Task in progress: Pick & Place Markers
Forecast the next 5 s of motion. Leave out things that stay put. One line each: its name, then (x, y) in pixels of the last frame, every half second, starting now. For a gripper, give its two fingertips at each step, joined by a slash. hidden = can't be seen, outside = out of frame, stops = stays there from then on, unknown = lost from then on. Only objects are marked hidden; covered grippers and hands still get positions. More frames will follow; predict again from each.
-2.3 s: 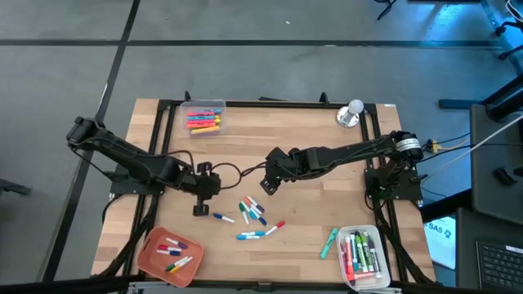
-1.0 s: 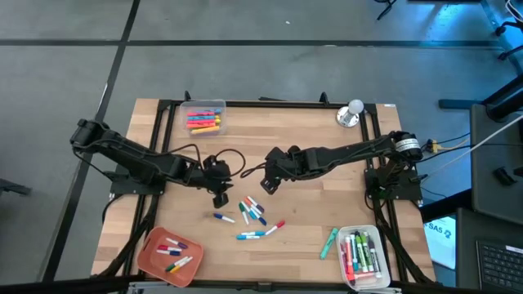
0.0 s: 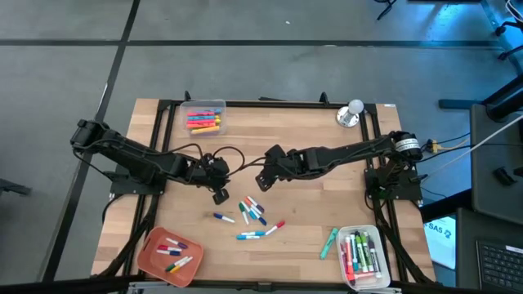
white marker with dark blue cap: (224, 218) (224, 218) (224, 218) (224, 218) (224, 218) (224, 218) hidden hidden hidden (193, 216) (181, 228)
robot's left gripper: (229, 178)/(230, 181) (228, 178)/(230, 182) (228, 183)/(229, 188) (227, 191)/(229, 199) (227, 197)/(227, 205) (229, 203)/(228, 212) (225, 212)/(224, 219) (221, 212)/(220, 217) (215, 211)/(215, 214) (191, 216)/(190, 218) (180, 228)/(180, 230)

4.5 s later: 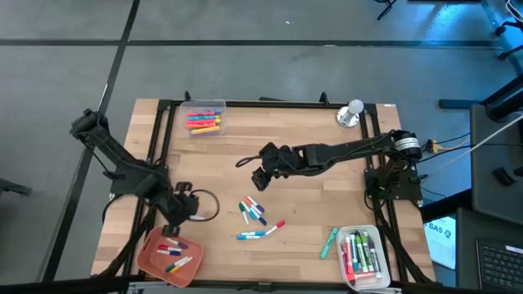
white marker with dark blue cap: (193, 216) (181, 228) (176, 234) (173, 239) (174, 241) (181, 246) (190, 254) stops
robot's left gripper: (191, 216)/(190, 218) (180, 228)/(180, 230) (171, 234)/(171, 236) (170, 238)/(169, 241) (171, 239)/(170, 243) (175, 241)/(174, 245) (179, 233)/(178, 243) (209, 191)/(210, 201) (238, 174)/(239, 183) (254, 186)/(253, 195) (256, 198)/(254, 206)
robot's right gripper: (254, 173)/(262, 165) (254, 169)/(263, 161) (253, 167)/(262, 159) (253, 167)/(262, 159) (253, 167)/(262, 159) (253, 167)/(262, 159) (256, 169)/(264, 160) (290, 156)/(299, 145) (287, 186)/(296, 177) (292, 190)/(299, 185) (295, 187)/(302, 182)

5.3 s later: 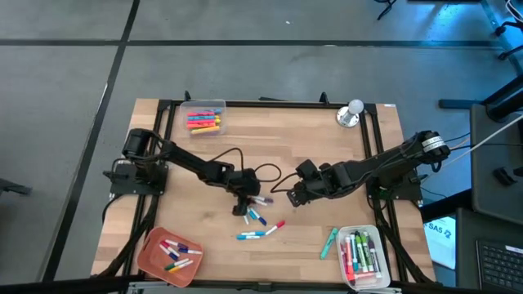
white marker with purple cap: (262, 198) (263, 194) (264, 187) (264, 184) (247, 195) (218, 212) (189, 230) (178, 240) (178, 243) stops
white marker with orange cap: (256, 201) (257, 197) (255, 193) (255, 192) stops
robot's left gripper: (256, 197)/(255, 204) (256, 195)/(255, 198) (258, 184)/(258, 186) (265, 178)/(264, 185) (261, 183)/(261, 185) (240, 189)/(239, 190) (178, 223)/(177, 224) (170, 248)/(169, 251) (176, 233)/(173, 241) (247, 189)/(246, 197) (253, 190)/(252, 197)
robot's right gripper: (295, 187)/(302, 182) (296, 187)/(302, 182) (295, 187)/(301, 182) (294, 188)/(301, 183) (294, 187)/(301, 182) (292, 185)/(298, 179) (284, 183)/(290, 177) (284, 182)/(290, 176) (284, 186)/(290, 181) (285, 187)/(291, 182) (288, 194)/(294, 189)

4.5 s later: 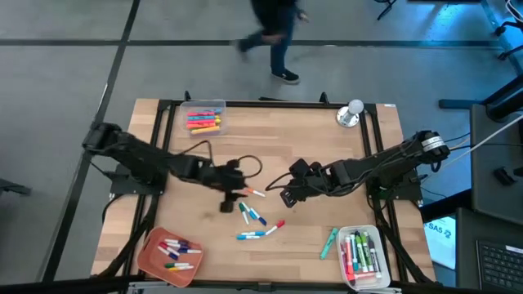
white marker with orange cap: (255, 192) (252, 191) (249, 189) (205, 219) (171, 244) (173, 249) (176, 254) (178, 257) stops
robot's left gripper: (247, 189)/(246, 197) (253, 190)/(252, 197) (249, 190)/(249, 191) (184, 234)/(183, 235) (169, 244)/(168, 248) (180, 234)/(179, 241) (224, 203)/(223, 209) (249, 195)/(247, 201) (258, 205)/(256, 210) (263, 214)/(260, 219) (263, 216)/(260, 220)
robot's right gripper: (285, 187)/(291, 182) (288, 194)/(294, 189) (291, 191)/(298, 186) (285, 178)/(291, 173) (279, 171)/(285, 166) (288, 182)/(294, 177) (290, 187)/(297, 182) (291, 191)/(297, 186) (291, 189)/(298, 184) stops

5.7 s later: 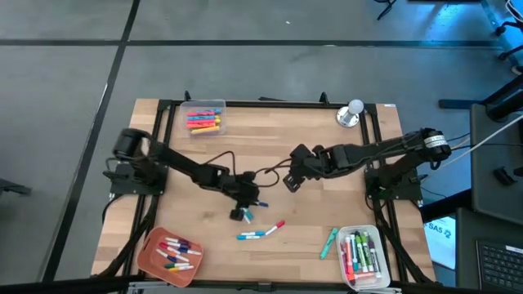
white marker with dark blue cap: (257, 203) (216, 219) (184, 240) (177, 248) (177, 249) (171, 252) (166, 256) stops
robot's left gripper: (259, 203)/(258, 205) (217, 212)/(216, 214) (172, 246)/(171, 249) (165, 259)/(164, 262) (175, 255)/(173, 260) (189, 242)/(186, 249) (239, 194)/(238, 202) (246, 207)/(243, 213) (246, 203)/(245, 208) (248, 201)/(247, 206) (249, 197)/(249, 198)
robot's right gripper: (290, 172)/(296, 166) (285, 166)/(290, 160) (284, 168)/(290, 162) (284, 168)/(290, 162) (284, 168)/(290, 162) (281, 168)/(287, 162) (277, 183)/(282, 178) (276, 189)/(282, 185) stops

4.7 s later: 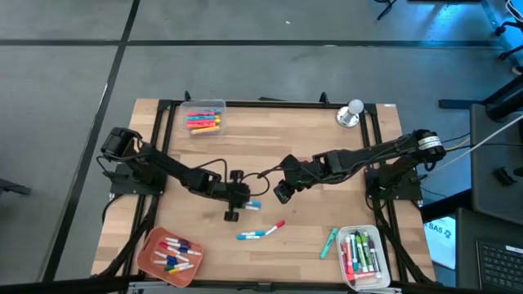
white marker with light blue cap: (250, 203) (250, 203) (250, 203) (250, 203) (250, 203) (251, 203) (255, 203) (257, 198) (259, 196) (260, 195) (248, 183)
robot's left gripper: (250, 198)/(249, 202) (250, 195)/(250, 195) (251, 189)/(250, 192) (252, 185)/(252, 190) (253, 195)/(252, 200) (253, 198)/(252, 203) (256, 195)/(255, 200) (259, 194)/(258, 199) (256, 193)/(255, 198) (258, 193)/(258, 195) (248, 184)/(248, 186)

